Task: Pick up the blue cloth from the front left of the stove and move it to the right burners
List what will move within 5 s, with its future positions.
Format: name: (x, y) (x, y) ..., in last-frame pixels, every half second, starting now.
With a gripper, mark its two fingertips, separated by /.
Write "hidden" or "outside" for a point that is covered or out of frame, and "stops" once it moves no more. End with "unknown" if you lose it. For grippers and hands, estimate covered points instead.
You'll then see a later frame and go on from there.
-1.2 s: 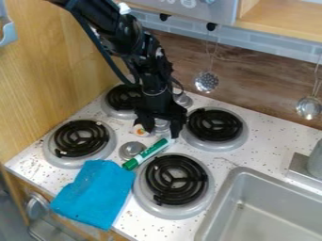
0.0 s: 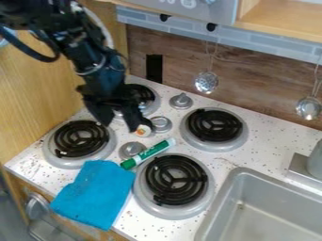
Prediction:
blue cloth: (95, 194) (95, 194) (95, 194) (94, 194) (94, 194) (105, 197) (116, 193) (119, 181) (95, 155) (97, 149) (138, 153)
black robot gripper: (106, 126)/(132, 132) (86, 148)/(111, 158) (66, 171)/(90, 184) (60, 186)/(82, 199) (62, 195)/(82, 207) (86, 204)/(96, 210) (98, 198)/(105, 204) (98, 185)/(105, 190) (76, 159)/(83, 164) (82, 151)/(90, 155) (123, 155)/(131, 159)

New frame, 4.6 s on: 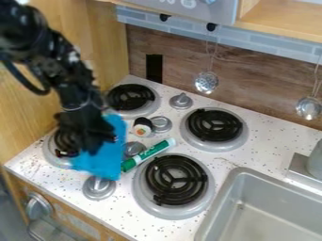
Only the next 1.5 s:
blue cloth: (99, 148) (147, 154) (195, 161) (216, 154)
black robot gripper: (86, 151)/(93, 155) (133, 156)/(141, 160) (180, 161)/(188, 166) (202, 155)/(210, 159)

